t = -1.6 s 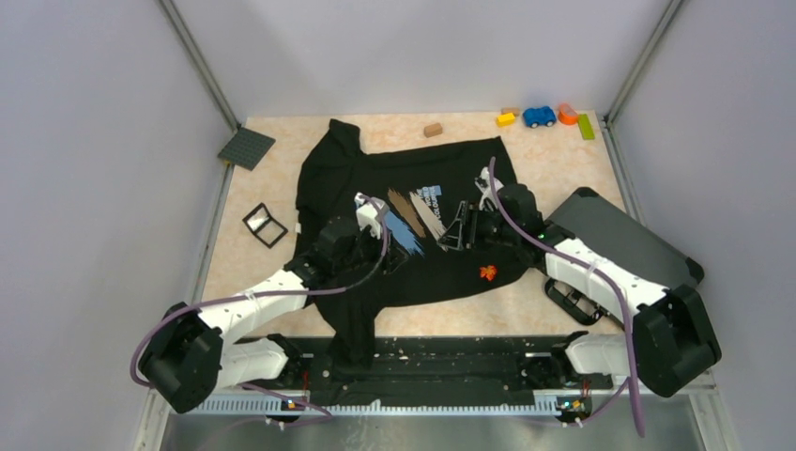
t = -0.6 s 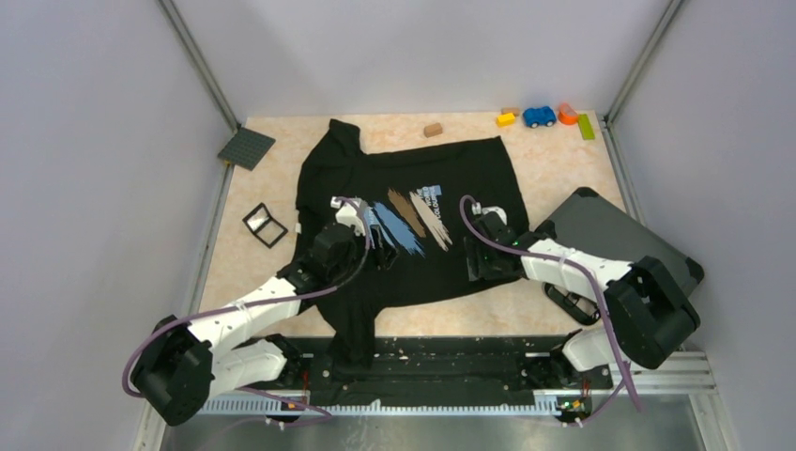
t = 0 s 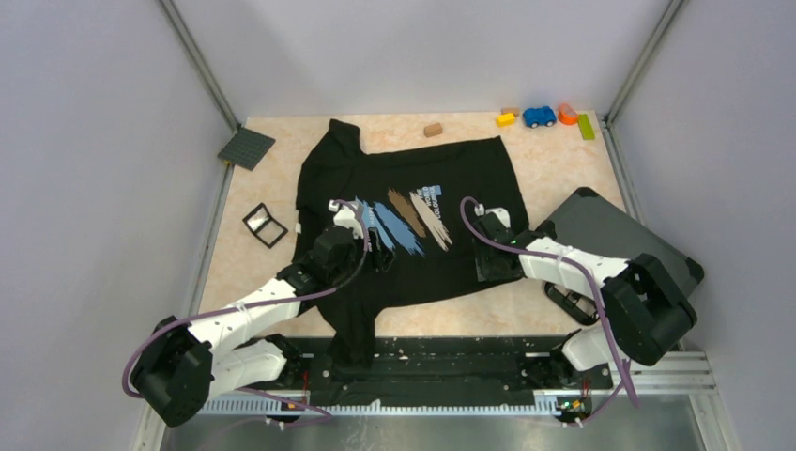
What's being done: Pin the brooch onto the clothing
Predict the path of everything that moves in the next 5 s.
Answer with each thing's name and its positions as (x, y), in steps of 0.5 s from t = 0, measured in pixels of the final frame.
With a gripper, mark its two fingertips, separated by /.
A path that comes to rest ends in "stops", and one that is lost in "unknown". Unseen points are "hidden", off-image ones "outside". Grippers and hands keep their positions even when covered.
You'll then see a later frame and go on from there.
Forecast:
orange leaf brooch: hidden hidden (484, 264) (484, 264) (484, 264) (482, 262) (477, 257) (450, 256) (438, 255) stops
robot's left gripper: (375, 254)/(395, 255) (378, 257)/(397, 258) (386, 258)/(404, 261) (386, 258)/(404, 261) (386, 258)/(404, 261) (386, 258)/(404, 261) (394, 258)/(409, 265) (419, 252)/(432, 252) (429, 258)/(436, 254) (431, 264)/(434, 262) (435, 261)/(435, 261)
robot's right gripper: (484, 274)/(499, 272) (489, 271)/(492, 271) (485, 267)/(493, 266) (484, 264)/(491, 264) (485, 268)/(493, 267) (485, 267)/(491, 267) (485, 266)/(488, 266) (453, 264)/(455, 262) (440, 264)/(442, 263) stops

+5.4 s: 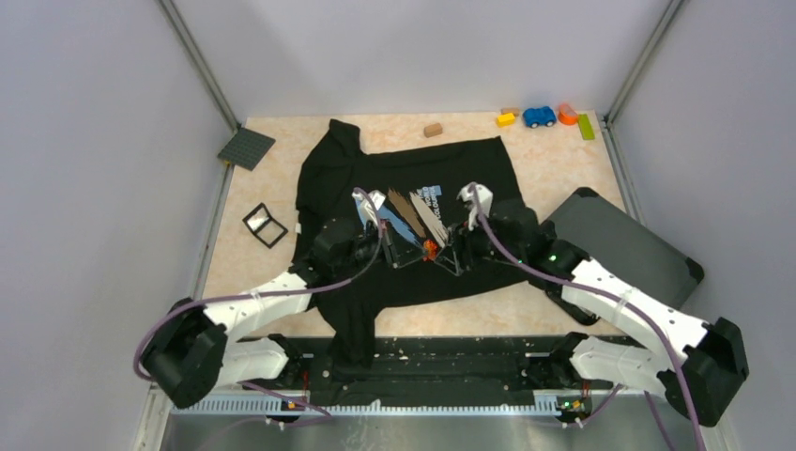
orange leaf brooch: (430, 250) (425, 251) (421, 253) (418, 251) (417, 249) (419, 243) (421, 233) (408, 233) (407, 238) (401, 238) (395, 236)
robot's left gripper: (429, 252)/(429, 252) (423, 257)/(423, 257) (420, 259)/(420, 259) (415, 256)/(415, 256) (414, 255)/(414, 255) (409, 245)/(413, 254) (383, 234)/(398, 228) (383, 237)/(393, 217) (394, 239)/(401, 220) (400, 230)/(400, 230) (392, 228)/(392, 228)
robot's right gripper: (435, 257)/(450, 246) (429, 252)/(434, 244) (427, 256)/(431, 248) (423, 262)/(424, 257) (420, 257)/(421, 255) (424, 252)/(424, 252) (426, 237)/(426, 237) (411, 236)/(411, 236) (406, 237)/(406, 237) (403, 241)/(403, 241) (405, 254)/(417, 234)

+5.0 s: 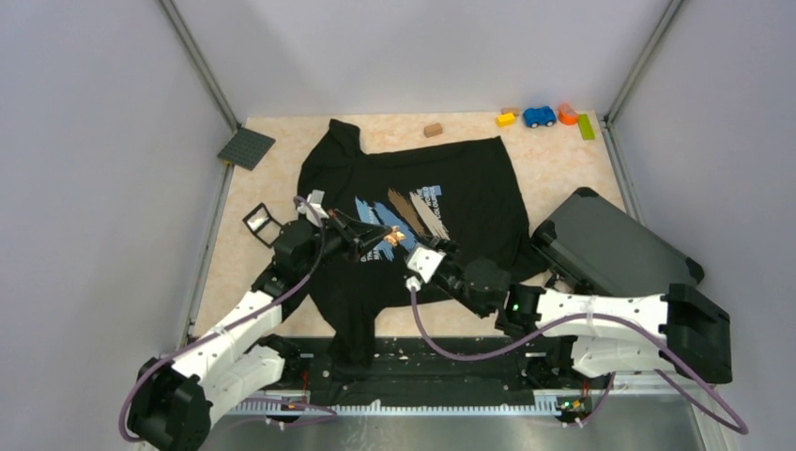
orange leaf brooch: (394, 235) (377, 231) (370, 230) (368, 230) (367, 230) (379, 225) (394, 227) (407, 236) (407, 254) (407, 261) (406, 261)
robot's left gripper: (390, 228)/(390, 228) (368, 223)/(368, 223) (365, 223)/(365, 223) (364, 224)/(364, 224) (364, 224)/(364, 224) (372, 225)/(373, 225) (368, 231)/(377, 230) (388, 246)/(399, 254) (400, 262)/(403, 265) stops
robot's right gripper: (406, 254)/(418, 234) (415, 226)/(430, 216) (385, 237)/(391, 232) (379, 227)/(385, 222) (375, 227)/(378, 225) (384, 225)/(384, 225) (413, 213)/(413, 213) (415, 230)/(415, 230) (413, 249)/(413, 249) (410, 255)/(410, 255) (409, 254)/(412, 247)

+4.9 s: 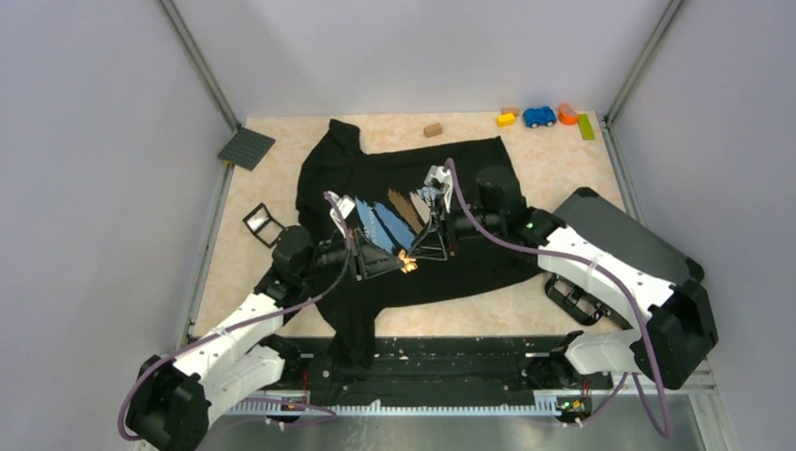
orange leaf brooch: (407, 262) (406, 259) (405, 258) (403, 259) (389, 246) (368, 230) (335, 224) (317, 222) stops
robot's left gripper: (404, 262)/(404, 262) (403, 261)/(403, 261) (403, 259)/(403, 259) (402, 261)/(402, 261) (400, 258)/(400, 258) (366, 232)/(366, 232) (334, 226)/(334, 226) (317, 224)/(317, 224) (309, 222)/(309, 222) stops
robot's right gripper: (409, 253)/(411, 247) (408, 257)/(409, 249) (408, 257)/(409, 252) (402, 258)/(403, 257) (406, 246)/(414, 238) (428, 214)/(444, 204) (423, 225)/(436, 222) (381, 252)/(394, 246) (353, 253)/(361, 247) (345, 257)/(352, 250) (350, 253)/(350, 253)

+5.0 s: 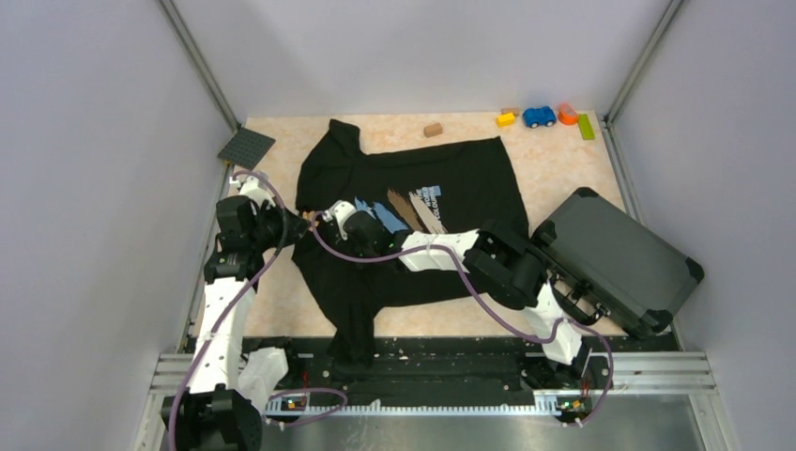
orange leaf brooch: (311, 221) (324, 229) (337, 238) (349, 247) (353, 251) (353, 252) (352, 252) (352, 252) (344, 253) (336, 253) (325, 254)
robot's left gripper: (309, 222)/(309, 222) (320, 231)/(320, 231) (329, 236)/(329, 236) (346, 248)/(346, 248) (350, 254)/(350, 254) (350, 252)/(350, 252) (348, 251)/(348, 251) (349, 253)/(349, 253) (353, 256)/(353, 256) (348, 260)/(348, 260) (324, 256)/(324, 256)
robot's right gripper: (350, 253)/(350, 253) (351, 260)/(356, 254) (371, 250)/(379, 242) (368, 261)/(369, 251) (361, 268)/(359, 259) (361, 272)/(360, 264) (364, 276)/(364, 269) (361, 271)/(360, 265) (354, 263)/(353, 257) (352, 252)/(354, 244) (357, 235)/(364, 229)

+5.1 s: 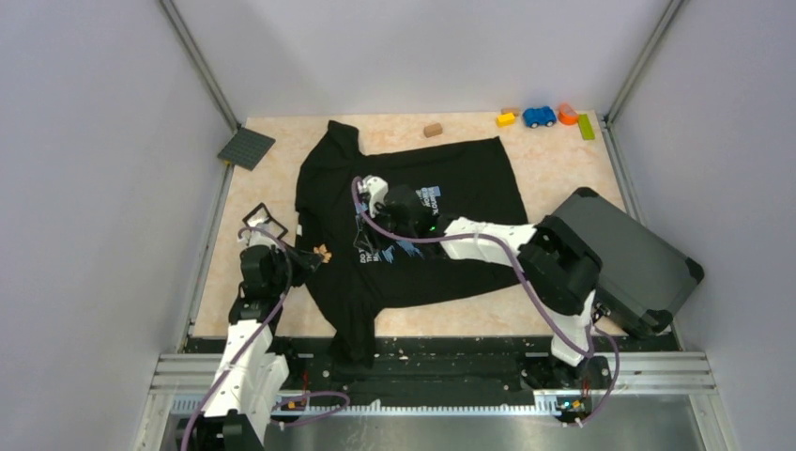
orange leaf brooch: (322, 254) (323, 262) (327, 265) (333, 269) (336, 267) (334, 266) (333, 265) (333, 265) (334, 266) (338, 266) (341, 263)
robot's left gripper: (322, 256)/(322, 256) (324, 265)/(324, 265) (326, 266)/(326, 266) (334, 270)/(334, 270) (336, 269)/(336, 269) (336, 269)/(336, 269) (334, 267)/(334, 267) (334, 267)/(334, 267) (334, 268)/(334, 268) (338, 267)/(338, 267) (341, 265)/(341, 265)
robot's right gripper: (355, 243)/(362, 237) (353, 257)/(360, 250) (350, 259)/(356, 253) (351, 257)/(351, 257) (353, 257)/(353, 257) (352, 256)/(354, 254) (354, 257)/(360, 250) (350, 260)/(355, 253) (352, 256)/(352, 256) stops

